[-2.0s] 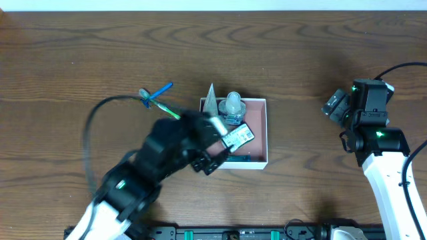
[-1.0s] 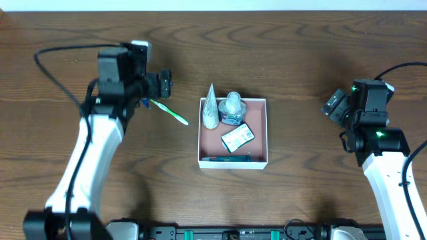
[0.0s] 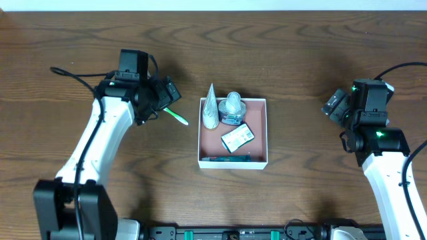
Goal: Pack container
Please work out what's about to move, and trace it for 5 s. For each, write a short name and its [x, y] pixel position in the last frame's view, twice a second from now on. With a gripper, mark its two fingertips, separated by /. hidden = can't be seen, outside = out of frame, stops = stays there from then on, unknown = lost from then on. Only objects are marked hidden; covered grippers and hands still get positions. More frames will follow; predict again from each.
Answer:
green and white toothbrush: [164, 107] [164, 107] [164, 107] [174, 96] [184, 77] [187, 67] [187, 67] [187, 67] [187, 67] [187, 67] [179, 65]
blue disposable razor: hidden hidden [157, 94] [158, 93] [170, 80] [179, 71] hidden hidden hidden hidden hidden
robot's left gripper: [156, 101]/[183, 85] [160, 117]/[184, 100] [153, 122]/[178, 106] [153, 121]/[177, 105] [154, 122]/[178, 107] [155, 87]/[182, 80] [156, 64]/[184, 62] [170, 66]/[197, 67] [171, 61]/[198, 63] [171, 63]/[198, 64] [175, 69]/[188, 68]

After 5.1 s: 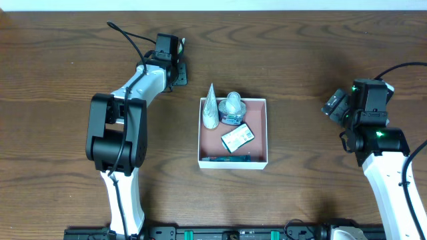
green and white toothbrush: [177, 65] [177, 65] [177, 65] hidden [171, 83] [169, 92] [164, 90] [165, 89] [195, 107] [224, 123] [244, 130]
robot's left gripper: [175, 69]/[188, 69] [174, 78]/[185, 78] [176, 72]/[186, 71] [177, 74]/[183, 74] [175, 92]/[180, 92] [174, 112]/[179, 111] [167, 93]/[172, 93] [166, 97]/[171, 97] [169, 98]/[174, 98] [212, 145]/[216, 150] [230, 143]/[233, 147]

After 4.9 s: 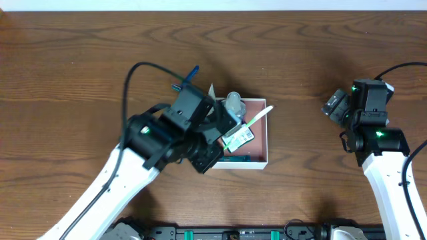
green and white toothbrush: [244, 129] [246, 135] [242, 133] [233, 144] [232, 153] stops
robot's left gripper: [227, 145]/[230, 150] [232, 145]/[235, 149] [227, 140]/[231, 147] [220, 134]/[234, 154] [189, 79]/[218, 101] [147, 34]/[182, 43] [162, 49]/[191, 57] [170, 62]/[196, 70] [174, 68]/[196, 76] [178, 68]/[200, 76] [187, 77]/[196, 80]

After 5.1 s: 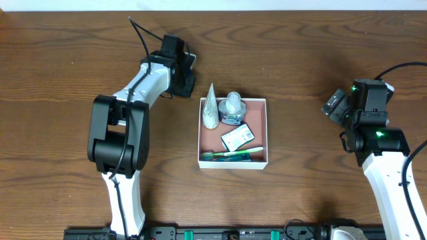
blue disposable razor: hidden [180, 92] hidden [186, 77] hidden [230, 155] stops
robot's left gripper: [188, 80]/[194, 82] [188, 91]/[189, 92] [180, 66]/[181, 66] [216, 108]/[217, 109] [226, 136]/[229, 142] [222, 129]/[236, 153] [175, 89]/[210, 119] [109, 146]/[152, 176] [136, 142]/[175, 167] [120, 127]/[161, 136] [120, 126]/[158, 131]

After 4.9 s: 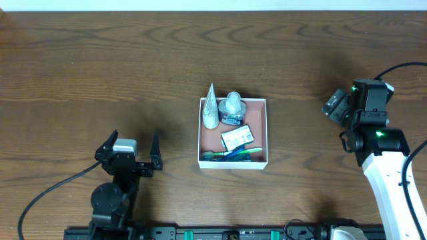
robot's right gripper: [336, 98]/[366, 119] [336, 98]/[366, 119] [336, 98]/[366, 119] [336, 98]/[366, 119] [339, 97]/[369, 118] [365, 98]/[398, 118] [321, 123]/[359, 120] [305, 134]/[341, 129] [302, 137]/[338, 132] stops

